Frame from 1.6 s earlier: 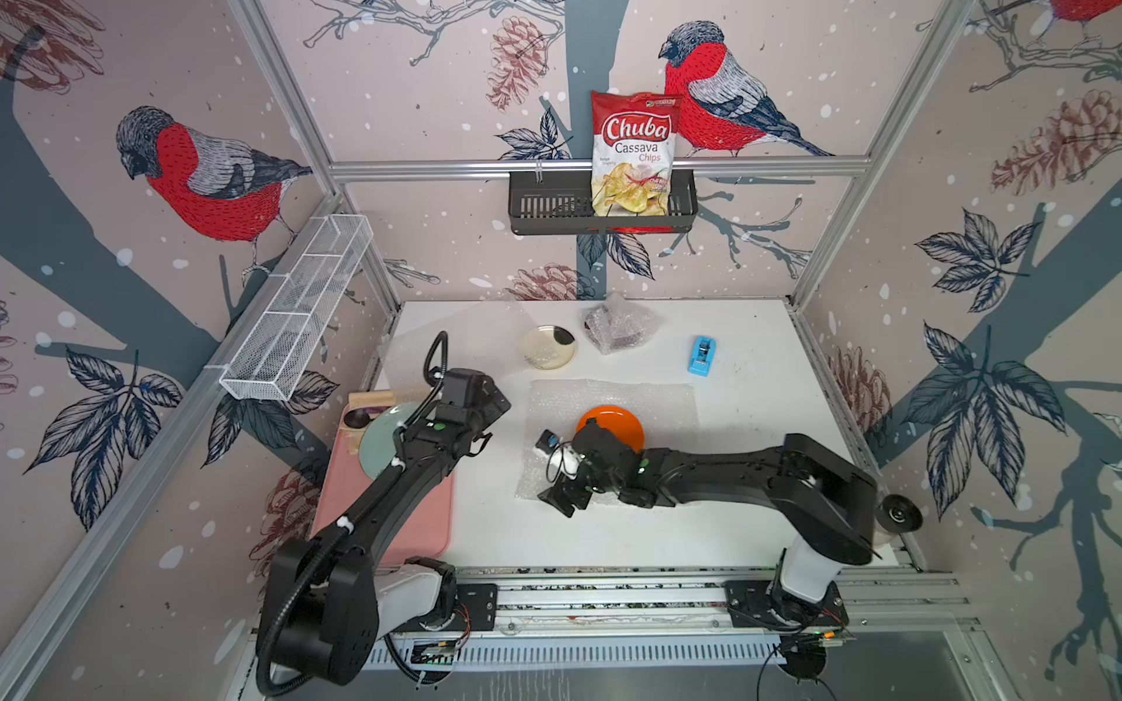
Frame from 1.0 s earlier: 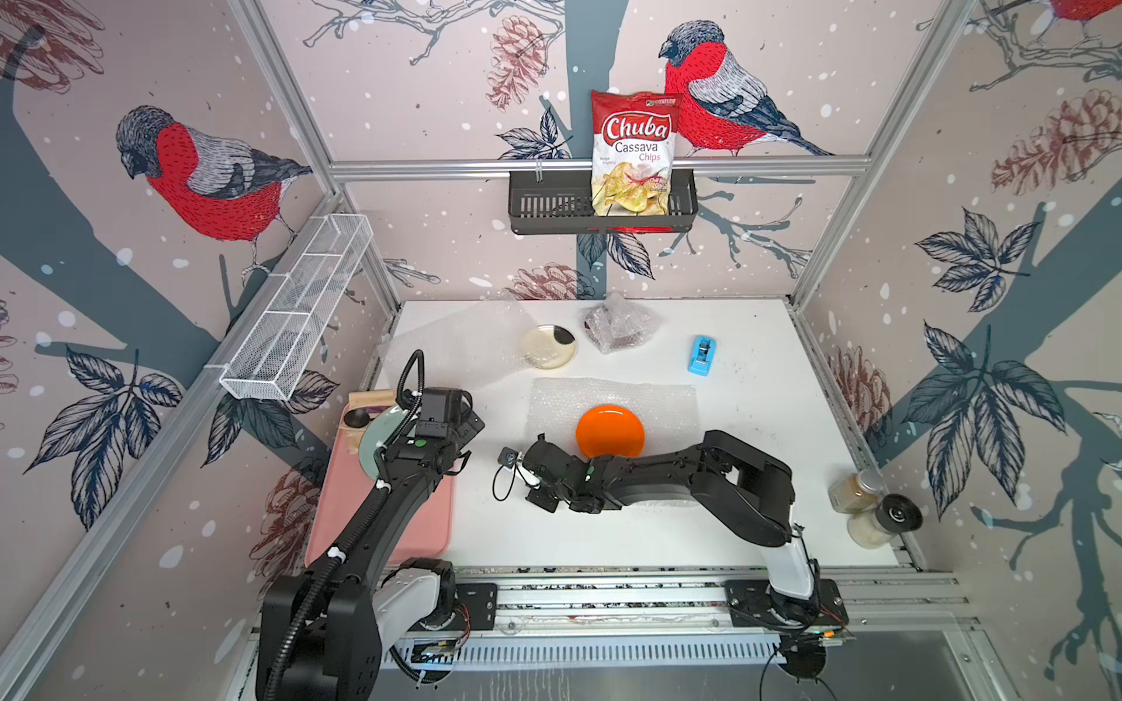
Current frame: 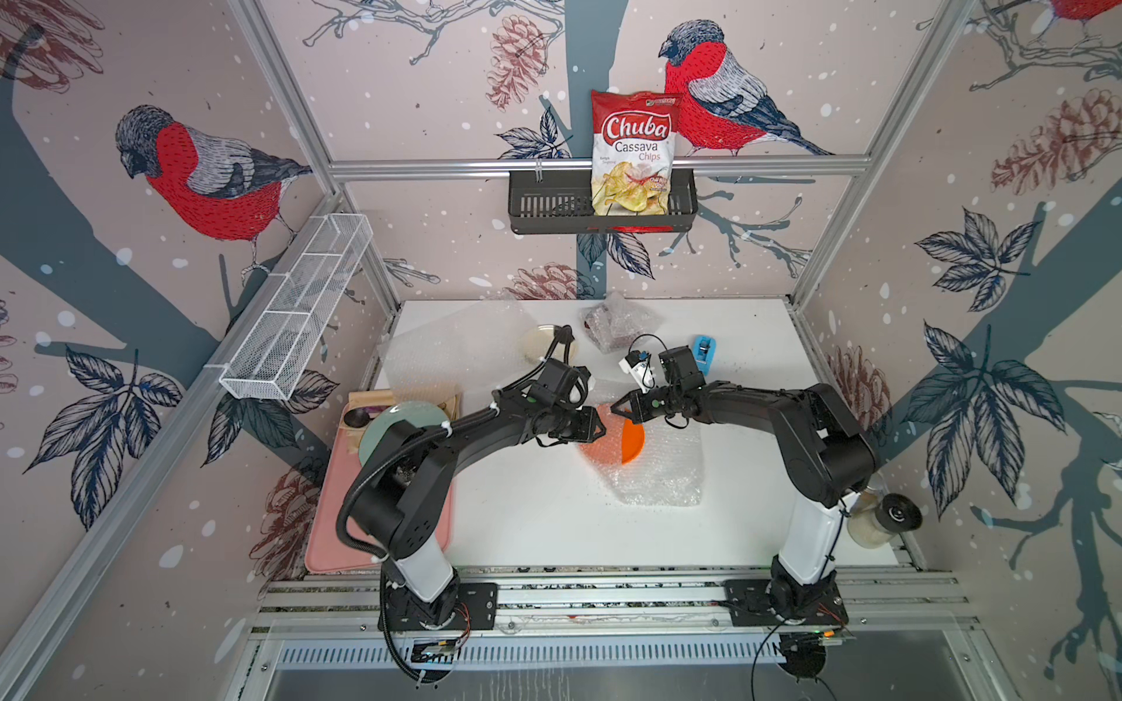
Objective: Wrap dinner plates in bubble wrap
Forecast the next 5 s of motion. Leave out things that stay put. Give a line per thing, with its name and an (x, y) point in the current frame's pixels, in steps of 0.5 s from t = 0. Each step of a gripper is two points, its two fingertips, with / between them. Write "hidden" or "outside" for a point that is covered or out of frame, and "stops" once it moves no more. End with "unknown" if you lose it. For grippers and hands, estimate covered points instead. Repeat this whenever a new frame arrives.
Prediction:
clear bubble wrap sheet: (638, 442) (638, 442) (638, 442) (635, 426) (635, 422) (637, 421) (640, 421) (638, 414) (642, 410) (640, 410) (612, 412)
robot's left gripper: (596, 430)/(606, 430) (608, 430)/(614, 431) (607, 430)/(613, 430) (609, 427)/(614, 428) (611, 423)/(618, 426) (607, 423)/(629, 438) (614, 432)/(617, 434) (615, 433)/(615, 433) stops
robot's right gripper: (611, 409)/(612, 409) (614, 435)/(638, 413) (623, 511)/(630, 483) (625, 446)/(625, 445) (626, 437)/(626, 437) (626, 437)/(626, 437) (647, 420)/(671, 403) (679, 401)/(679, 400) (704, 403)/(742, 406) (676, 417)/(689, 426) (632, 389)/(632, 389)

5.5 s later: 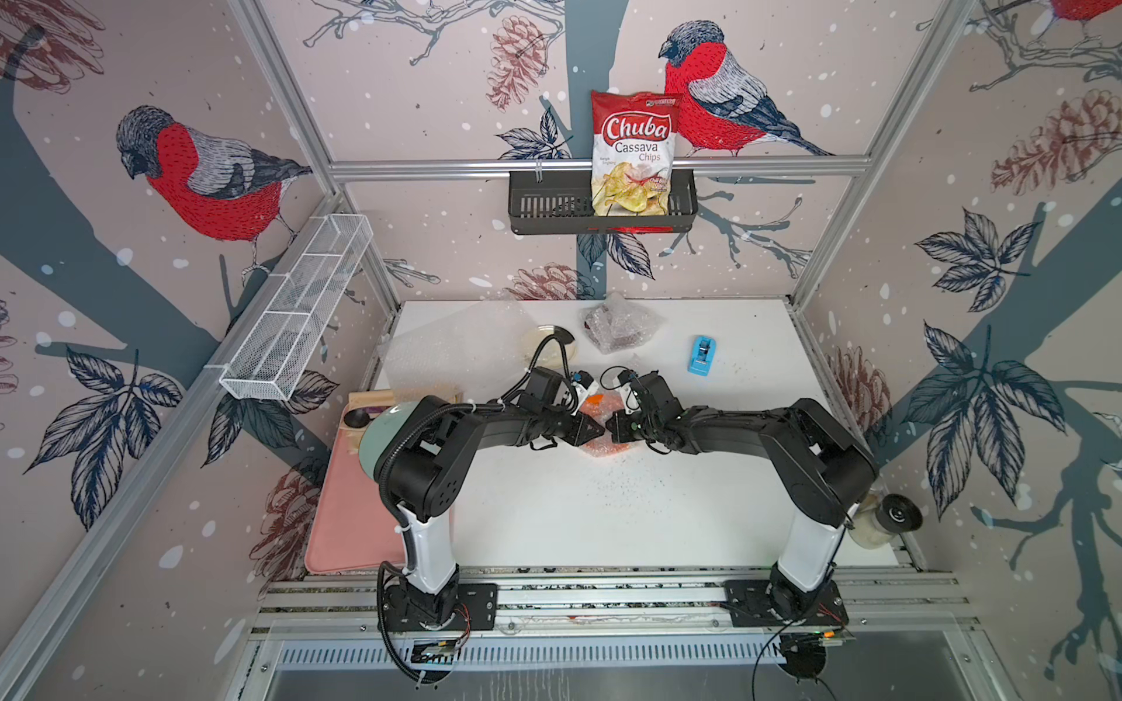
orange plate: (605, 424) (606, 431) (606, 437) (607, 440) (607, 440) (598, 452) stops
clear bubble wrap sheet: (605, 421) (606, 426) (606, 431) (607, 433) (607, 433) (594, 443) stops
robot's right gripper: (608, 427)/(608, 427) (597, 443)/(603, 441) (605, 435)/(627, 424) (614, 403)/(630, 398) (609, 404)/(609, 404) (611, 454)/(611, 453) (607, 450)/(607, 450) (610, 451)/(610, 445) (632, 416)/(661, 382) (611, 400)/(611, 400) (597, 444)/(598, 444)

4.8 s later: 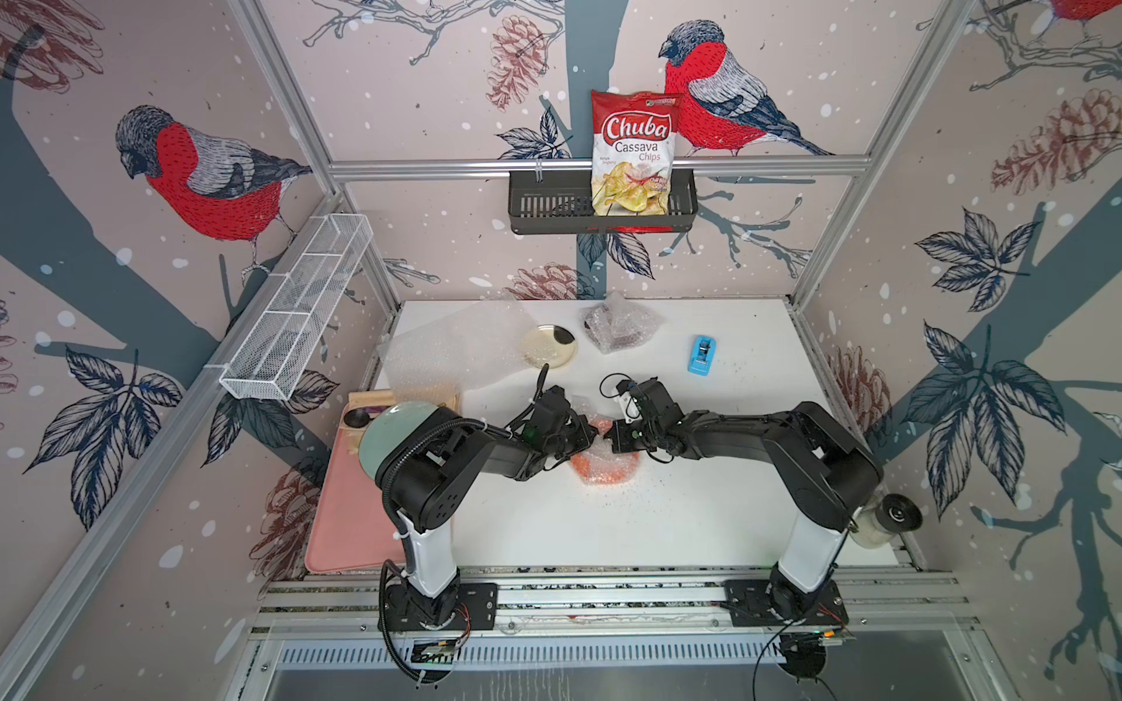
orange plate: (603, 452) (596, 452) (596, 454) (596, 454) (595, 453) (596, 454) (607, 461) (620, 469) (621, 474) (616, 466) (621, 440)
clear bubble wrap sheet: (601, 449) (592, 449) (589, 448) (584, 445) (587, 446) (595, 450) (607, 459) (620, 468) (621, 472) (616, 464) (621, 438)
robot's left gripper: (595, 433)/(596, 432) (566, 417)/(596, 407) (562, 416)/(564, 415) (504, 441)/(532, 426) (536, 408)/(536, 408) (601, 425)/(602, 425) (620, 462)/(620, 462) (622, 469)/(622, 469) (628, 472)/(629, 473) (627, 466)/(632, 473) (624, 414)/(639, 426)
robot's right gripper: (605, 441)/(605, 441) (597, 444)/(598, 444) (599, 443)/(599, 443) (600, 444)/(601, 444) (599, 443)/(600, 443) (603, 444)/(604, 444) (625, 430)/(637, 436) (644, 449)/(667, 476) (626, 450)/(647, 476) (635, 475)/(636, 475) (640, 447)/(642, 449)

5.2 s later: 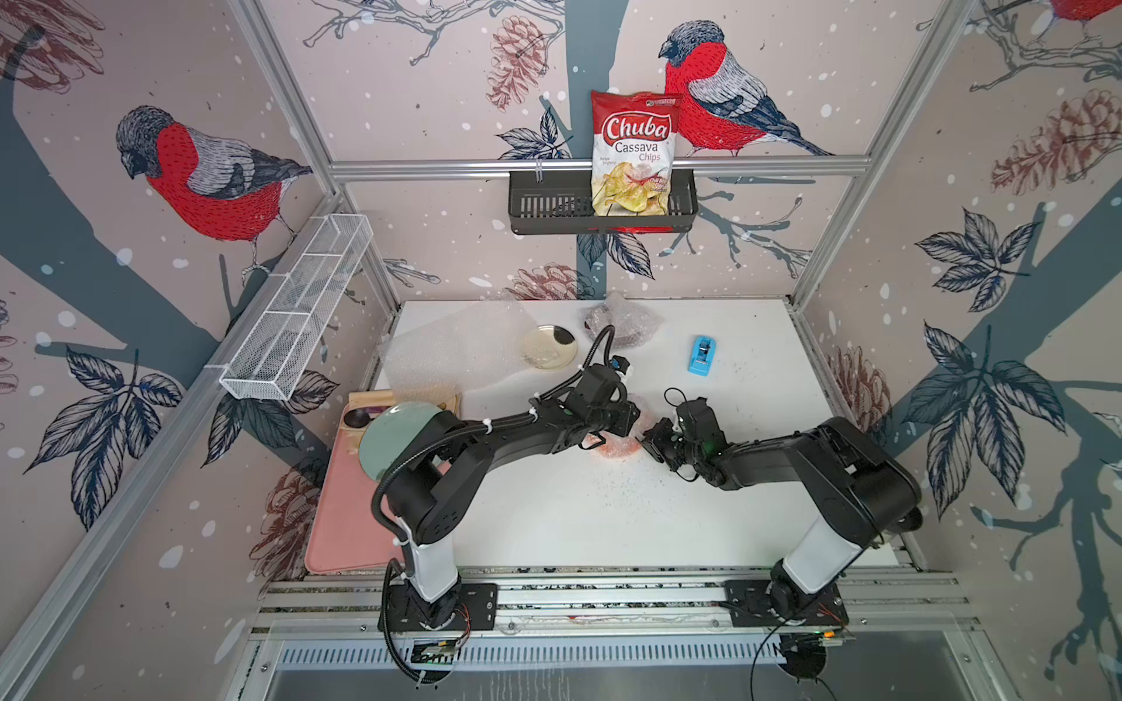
robot's left gripper: (627, 408)/(640, 412) (624, 432)/(624, 433) (616, 438)/(616, 438) (626, 410)/(635, 414) (626, 444)/(626, 444) stops
robot's right gripper: (639, 439)/(640, 440) (642, 420)/(656, 440) (640, 433)/(642, 434) (642, 434)/(644, 435) (644, 431)/(646, 434) (665, 412)/(686, 433) (724, 355)/(741, 375) (702, 341)/(716, 348) (696, 345)/(706, 349) (694, 351)/(703, 354) (694, 354)/(700, 356)

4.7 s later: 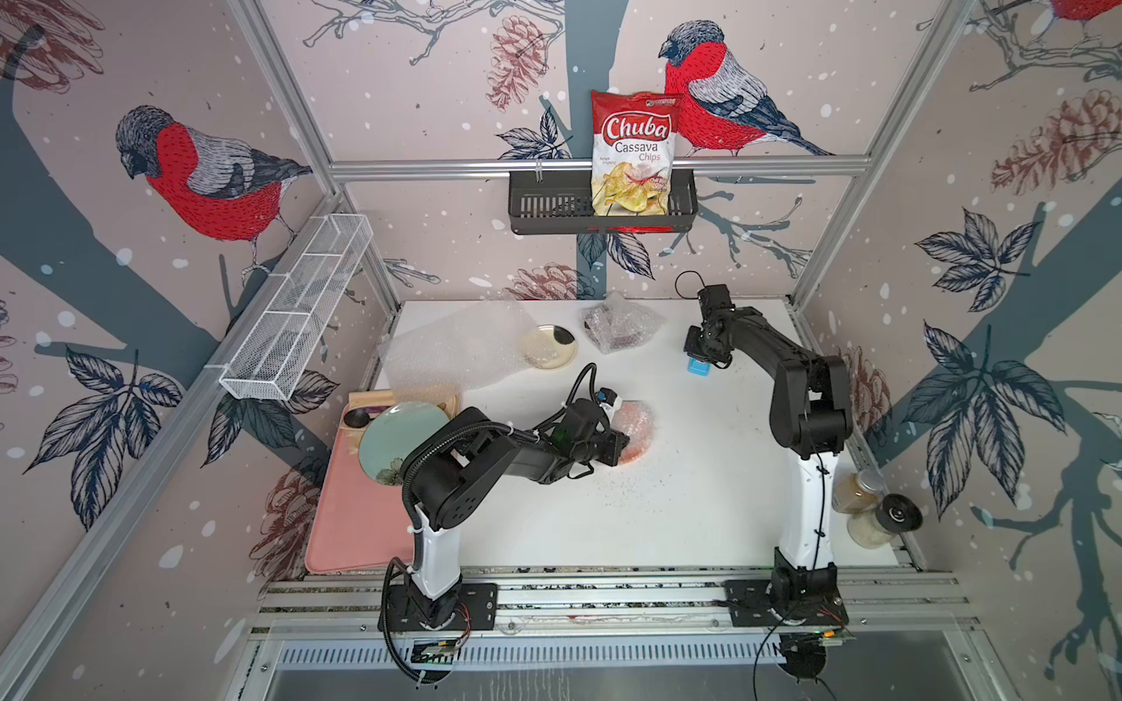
robot's right gripper: (693, 353)/(700, 355) (697, 356)/(700, 357) (704, 350)/(704, 350) (705, 351)/(705, 351) (697, 352)/(706, 355) (703, 357)/(703, 357) (702, 363)/(702, 363) (683, 411)/(683, 411) (665, 444)/(678, 450) (699, 385)/(732, 404) (684, 373)/(702, 385)

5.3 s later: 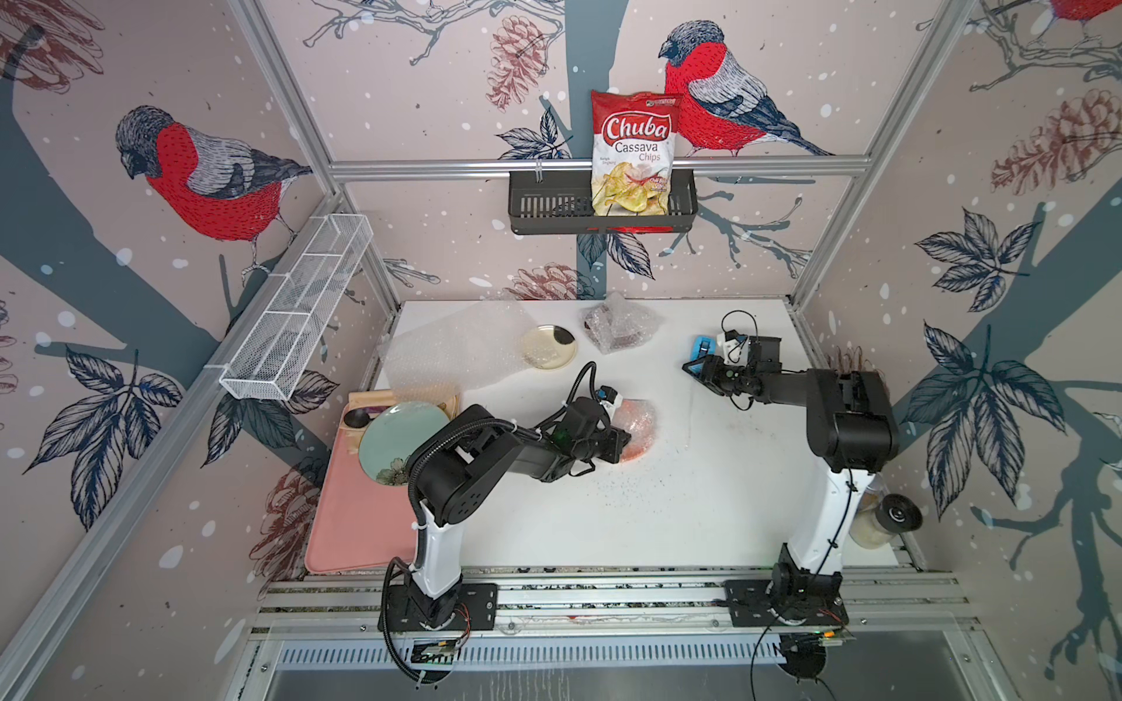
robot's left gripper: (626, 441)/(627, 441) (626, 441)/(627, 441) (626, 441)/(627, 441) (626, 441)/(627, 441) (626, 440)/(627, 440) (624, 442)/(625, 442) (625, 442)/(626, 443) (624, 443)/(625, 443) (620, 439)/(621, 439) (615, 455)/(618, 457) (613, 462)/(625, 471)
robot's right gripper: (684, 367)/(694, 375) (691, 363)/(694, 367) (695, 371)/(695, 371) (704, 379)/(704, 379) (678, 419)/(679, 419) (641, 428)/(642, 428) (626, 408)/(626, 408) (624, 409)/(624, 409) (620, 415)/(620, 415) stops

